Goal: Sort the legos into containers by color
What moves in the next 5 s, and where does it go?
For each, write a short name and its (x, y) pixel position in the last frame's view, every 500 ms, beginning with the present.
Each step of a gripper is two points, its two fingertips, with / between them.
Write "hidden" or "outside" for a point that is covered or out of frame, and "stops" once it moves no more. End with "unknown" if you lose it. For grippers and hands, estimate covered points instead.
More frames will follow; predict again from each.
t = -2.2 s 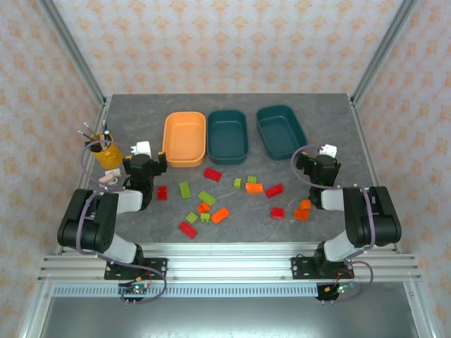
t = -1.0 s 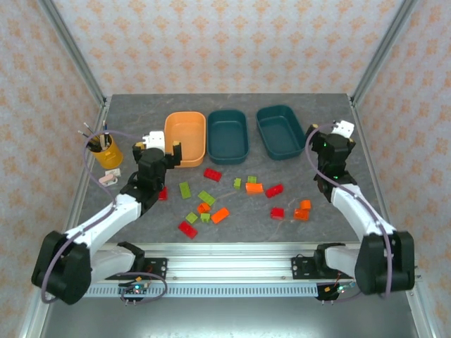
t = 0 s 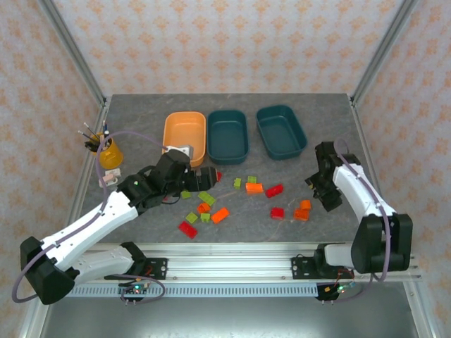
small orange lego brick: (305, 205) (304, 204) (302, 203) (300, 172) (289, 143) (282, 137) (281, 138) (281, 139) (281, 139) (281, 139) hidden
short red lego brick: (162, 193) hidden hidden (162, 193) (162, 193) (162, 193) (162, 193) (162, 193) (162, 193) (162, 186) (171, 159)
robot's left gripper: (187, 175)/(212, 174) (194, 179)/(218, 178) (195, 179)/(219, 178) (196, 177)/(220, 176) (195, 146)/(217, 136) (196, 143)/(218, 133) (155, 175)/(178, 164) (150, 197)/(170, 194) (155, 196)/(167, 194) (158, 193)/(166, 192) (166, 150)/(174, 149)
robot's right gripper: (314, 189)/(326, 205) (303, 196)/(311, 214) (302, 197)/(306, 208) (307, 183)/(311, 190) (288, 134)/(293, 139) (277, 133)/(287, 142) (249, 129)/(264, 136) (233, 183)/(248, 182) (231, 178)/(245, 177) (229, 174)/(244, 173) (233, 149)/(249, 150)

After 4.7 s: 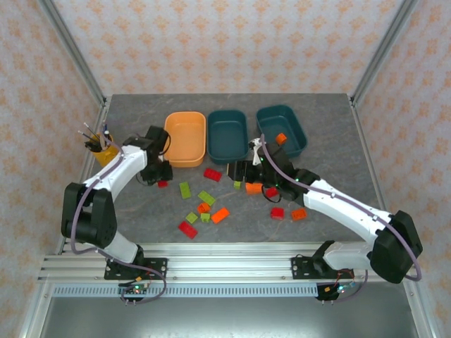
short red lego brick: (162, 181) (178, 144) (182, 154) stops
small green lego brick: (237, 183) (237, 183) (237, 183) (238, 183) (240, 185) (240, 187) (235, 188) (234, 190) (234, 191) (234, 192) hidden
robot's left gripper: (159, 182)/(166, 180) (173, 145)/(181, 144) (175, 153)/(189, 151) (170, 138)/(190, 133) (164, 175)/(185, 166) (162, 178)/(182, 168) (163, 180)/(183, 170) (164, 181)/(184, 171) (164, 193)/(182, 183) (164, 196)/(182, 185) (171, 176)/(190, 162)
robot's right gripper: (230, 168)/(245, 167) (232, 138)/(249, 140) (246, 152)/(262, 156) (238, 165)/(250, 167) (236, 178)/(245, 179) (235, 181)/(243, 182) (234, 181)/(245, 183) (227, 186)/(242, 186) (227, 192)/(241, 189) (231, 191)/(238, 189) (224, 139)/(231, 139)

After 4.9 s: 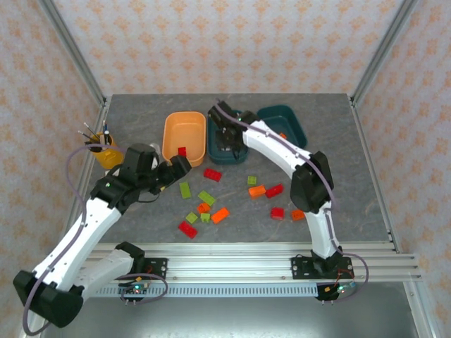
long red lego brick: (187, 230) (187, 230) (187, 230) (187, 230) (188, 230) (186, 227) (187, 177) (188, 136) (190, 141) (192, 146) (193, 150)
robot's left gripper: (169, 179)/(188, 166) (170, 174)/(189, 160) (166, 213)/(182, 203) (179, 235)/(194, 225) (185, 235)/(195, 227) (184, 230)/(190, 226) (170, 174)/(176, 169) (187, 141)/(193, 139) (185, 151)/(199, 148) (176, 137)/(197, 129) (177, 172)/(199, 165)
robot's right gripper: (224, 146)/(231, 146) (223, 146)/(234, 147) (211, 147)/(225, 145) (226, 206)/(240, 200) (228, 202)/(241, 196) (226, 200)/(240, 194) (219, 161)/(235, 157) (220, 135)/(235, 138) (228, 141)/(244, 144) (243, 169)/(258, 170) (246, 177)/(258, 177)

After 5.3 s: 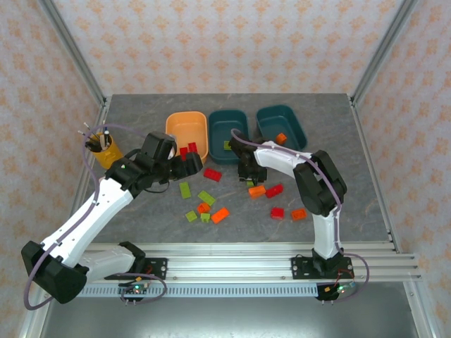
small green lego brick: (252, 182) (250, 175) (232, 142) (242, 151) stops
medium orange lego brick: (298, 214) (298, 214) (298, 214) (298, 214) (298, 214) (298, 214) (297, 213) (290, 182) (281, 143) (280, 149) (279, 150)
robot's left gripper: (177, 171)/(198, 163) (178, 169)/(199, 160) (182, 154)/(201, 143) (181, 155)/(200, 144) (195, 167)/(215, 161) (216, 192)/(237, 194) (217, 190)/(238, 192) (215, 183)/(235, 182) (199, 156)/(219, 148) (189, 156)/(209, 147) (192, 180)/(208, 169)
robot's right gripper: (247, 179)/(257, 180) (248, 171)/(255, 172) (233, 138)/(240, 139) (231, 144)/(243, 144) (261, 141)/(273, 146) (295, 204)/(308, 219) (296, 207)/(301, 218) (296, 176)/(300, 182) (279, 136)/(285, 139) (272, 146)/(284, 149) (257, 143)/(272, 146)

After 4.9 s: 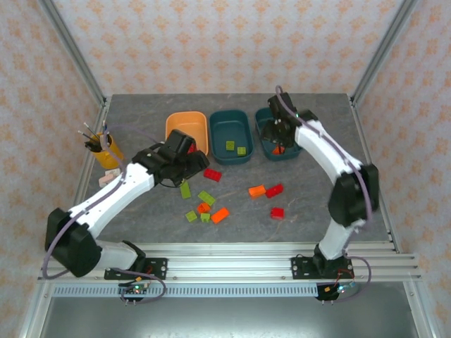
long red lego brick: (212, 175) (212, 175) (212, 175) hidden hidden hidden hidden (180, 134) (181, 144) stops
robot's left gripper: (187, 175)/(204, 164) (203, 186)/(218, 173) (208, 181)/(219, 169) (207, 183)/(216, 175) (202, 189)/(210, 183) (203, 179)/(209, 176) (182, 137)/(188, 135) (177, 138)/(182, 137) (174, 143)/(185, 141) (173, 125)/(191, 120) (195, 178)/(216, 179)
robot's right gripper: (267, 136)/(280, 140) (256, 172)/(271, 173) (259, 170)/(273, 171) (259, 170)/(273, 171) (257, 171)/(272, 173) (257, 162)/(271, 164) (246, 146)/(259, 150) (238, 138)/(250, 144) (235, 137)/(246, 144) (246, 134)/(260, 140) (255, 171)/(268, 184)

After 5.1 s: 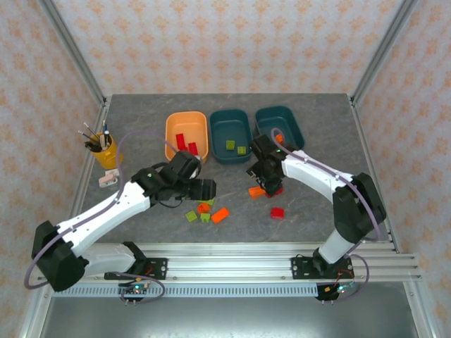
long orange lego brick: (256, 192) (257, 192) (260, 181) (272, 137) (273, 129) stops
long green lego brick: hidden hidden hidden (185, 190) (185, 190) (185, 190) (185, 190) (185, 190) (185, 190) (189, 185) (202, 164)
robot's left gripper: (192, 188)/(212, 190) (192, 188)/(212, 188) (194, 186)/(213, 186) (208, 155)/(228, 150) (215, 146)/(234, 140) (214, 145)/(233, 139) (186, 160)/(205, 152) (173, 194)/(193, 189) (178, 194)/(193, 191) (183, 191)/(190, 190) (206, 153)/(213, 151)
robot's right gripper: (254, 177)/(267, 191) (254, 191)/(261, 200) (254, 180)/(258, 186) (272, 129)/(278, 133) (271, 129)/(277, 132) (266, 127)/(277, 132) (255, 138)/(269, 142) (232, 192)/(247, 190) (229, 187)/(244, 184) (229, 184)/(244, 182) (248, 158)/(264, 161)

